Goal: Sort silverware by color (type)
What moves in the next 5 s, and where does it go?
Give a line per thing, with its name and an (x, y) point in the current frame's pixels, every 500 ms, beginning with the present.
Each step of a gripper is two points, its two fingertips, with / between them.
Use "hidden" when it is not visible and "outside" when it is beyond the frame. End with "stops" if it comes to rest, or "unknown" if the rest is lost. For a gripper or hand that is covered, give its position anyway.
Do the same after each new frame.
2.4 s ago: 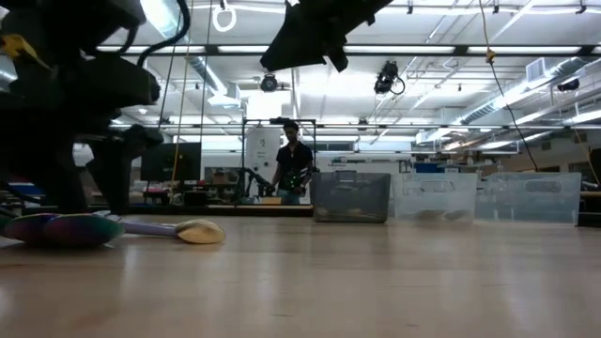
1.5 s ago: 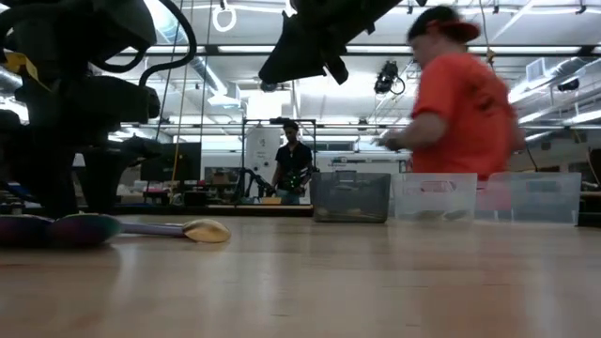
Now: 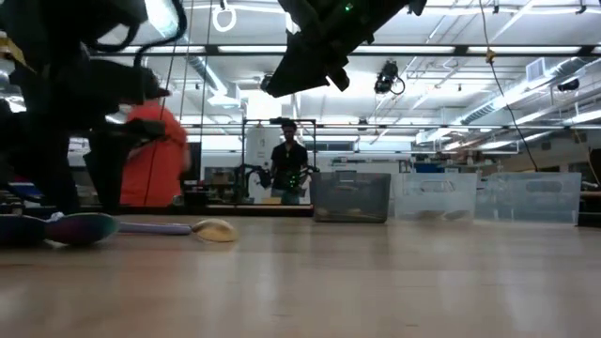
iridescent spoon with teal handle: (71, 228) (71, 228) (76, 228) (82, 227) (137, 217) (186, 150) (219, 111) (248, 83) (262, 61) (253, 47) (244, 34)
iridescent spoon with green handle: (19, 230) (19, 230) (21, 230) (24, 231) (35, 230) (44, 229) stops
gold spoon with lavender handle: (173, 229) (173, 229) (174, 229) (174, 229) (184, 228) stops
robot's left gripper: (110, 212)/(73, 219) (120, 202)/(75, 212) (107, 227)/(62, 236) (86, 237)/(72, 239) (124, 226)/(119, 227) (162, 181)/(157, 182) (231, 109)/(229, 110) (256, 74)/(253, 74) (244, 95)/(243, 95) (254, 68)/(253, 68) (247, 31)/(246, 31)
robot's right gripper: (269, 92)/(273, 95) (263, 81)/(267, 85) (255, 90)/(259, 94) (252, 83)/(256, 87) (253, 87)/(257, 90) (257, 94)/(261, 98) (282, 103)/(286, 105) (301, 97)/(306, 99) (321, 64)/(325, 66) (341, 76)/(344, 79) (300, 67)/(303, 72)

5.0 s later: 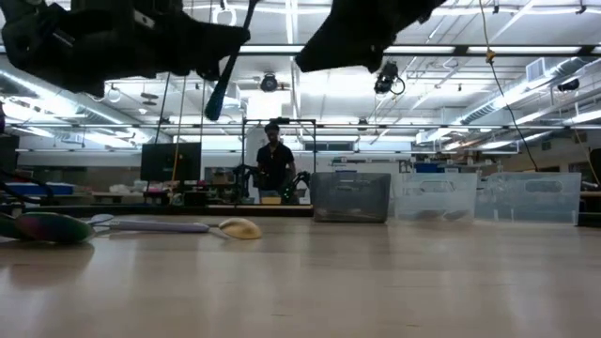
iridescent spoon with teal handle: (244, 34) (251, 23) (258, 13) (266, 13) (268, 17) (297, 38) (339, 74) (379, 119) (426, 141) (469, 149) (504, 164)
robot's left gripper: (247, 31)/(246, 31) outside outside outside outside (283, 25)/(280, 13) (258, 108)/(251, 96) (250, 105)/(241, 89) (250, 105)/(241, 89) (253, 98)/(244, 83) (253, 97)/(243, 83)
robot's right gripper: (300, 67)/(303, 72) (273, 30)/(278, 41) (265, 6)/(270, 17) (265, 11)/(269, 20) (267, 19)/(267, 19) (285, 42)/(285, 42) (338, 103)/(338, 103) (387, 139)/(387, 139) (431, 153)/(431, 153) (480, 155)/(480, 155) (520, 172)/(520, 172)

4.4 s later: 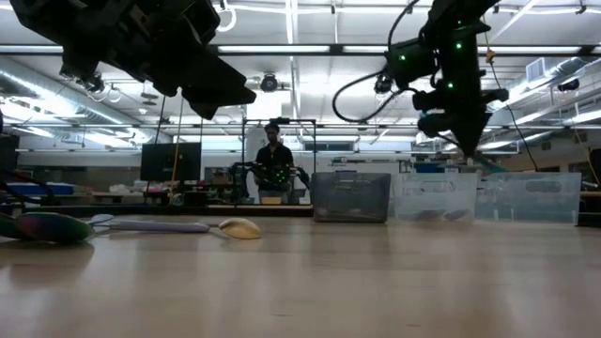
iridescent spoon with teal handle: (461, 146) (501, 161) (516, 179) (524, 196) (529, 209) (531, 216) stops
robot's left gripper: (253, 98)/(244, 83) (253, 97)/(243, 83) (252, 96)/(242, 82) (247, 80)/(233, 61) (236, 99)/(221, 80) (186, 172)/(168, 162) (132, 216)/(112, 213) (124, 209)/(98, 205) (97, 202)/(56, 201) (89, 204)/(44, 203) (86, 205)/(37, 208)
robot's right gripper: (468, 155)/(468, 155) (514, 169)/(514, 169) (528, 186)/(528, 186) (529, 201)/(531, 201) (516, 205)/(521, 203) (480, 185)/(485, 184) (439, 144)/(443, 143) (401, 120)/(406, 120) (349, 88)/(353, 90) (323, 58)/(327, 62) (311, 70)/(315, 76)

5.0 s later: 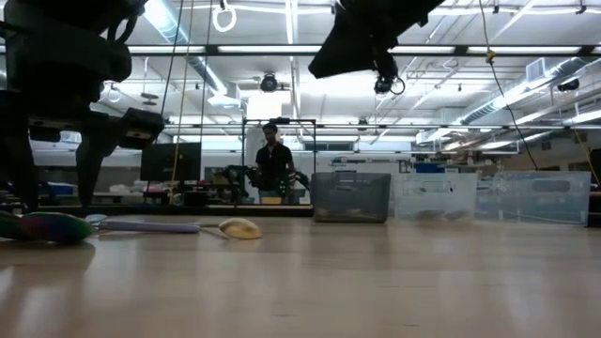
iridescent spoon with green handle: (47, 227) (47, 227) (43, 228) (92, 197) (142, 166) (197, 139) (229, 124) (236, 112) (234, 103) (237, 83) (248, 51)
robot's left gripper: (86, 205)/(37, 208) (101, 223)/(58, 231) (82, 237)/(61, 240) (68, 236)/(61, 237) (111, 188)/(104, 189) (195, 149)/(192, 151) (227, 136)/(225, 137) (238, 122)/(236, 122) (232, 114)/(230, 114) (241, 91)/(239, 91) (255, 37)/(254, 37)
robot's right gripper: (311, 70)/(315, 76) (298, 83)/(303, 89) (296, 82)/(301, 88) (294, 84)/(298, 89) (295, 85)/(299, 90) (303, 92)/(307, 97) (321, 106)/(325, 110) (333, 117)/(336, 120) (315, 100)/(318, 103) (308, 91)/(310, 95) (311, 74)/(316, 81)

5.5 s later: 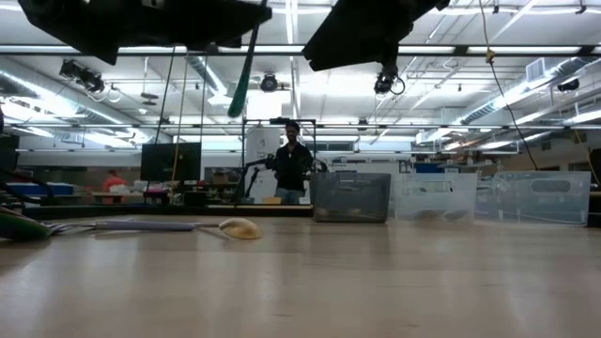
iridescent spoon with green handle: (260, 19) (259, 10) (258, 4) (258, 3) (257, 2) (269, 1) (280, 0) (279, 0) (277, 0) (291, 2) (304, 26)
robot's left gripper: (268, 10)/(266, 9) outside outside outside outside outside outside outside outside outside (281, 44)/(277, 35)
robot's right gripper: (307, 58)/(313, 70) (280, 11)/(286, 25) (267, 9)/(272, 21) (265, 2)/(267, 15) outside outside/(273, 2) outside outside outside outside (299, 41)/(299, 42)

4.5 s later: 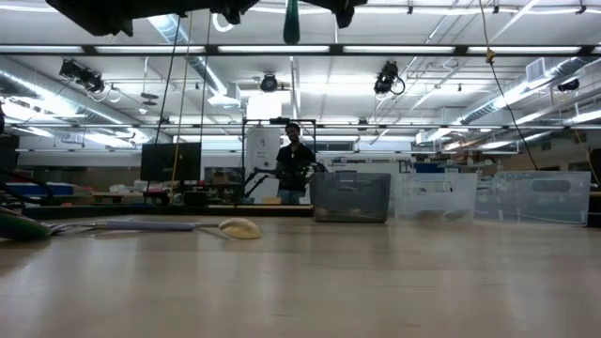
iridescent spoon with green handle: (291, 2) (304, 26) (321, 58) (360, 112) (395, 130) (434, 143) (477, 146) (513, 152) (522, 160) (515, 167) (519, 181)
robot's left gripper: outside (281, 44)/(277, 35) (264, 87)/(259, 78) (260, 95)/(254, 87) (258, 97)/(253, 88) (248, 113)/(243, 105) (242, 121)/(237, 113) (241, 117)/(233, 108) stops
robot's right gripper: outside (299, 41)/(299, 42) (318, 82)/(318, 83) (366, 137)/(366, 137) (404, 149)/(405, 149) (450, 159)/(450, 159) (488, 157)/(489, 157) (531, 153)/(531, 152) (541, 166)/(542, 166) (526, 175)/(526, 175) (533, 194)/(534, 194)

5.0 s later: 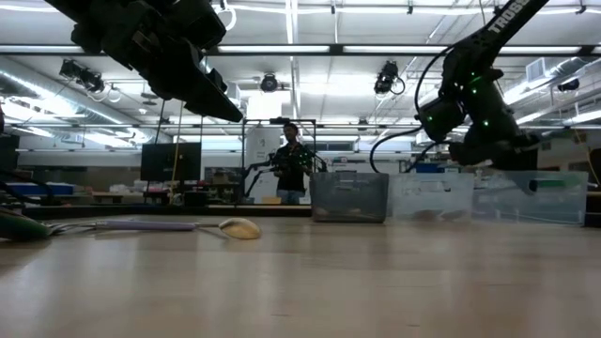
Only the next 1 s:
iridescent spoon with green handle: (519, 181) (520, 195) (521, 208)

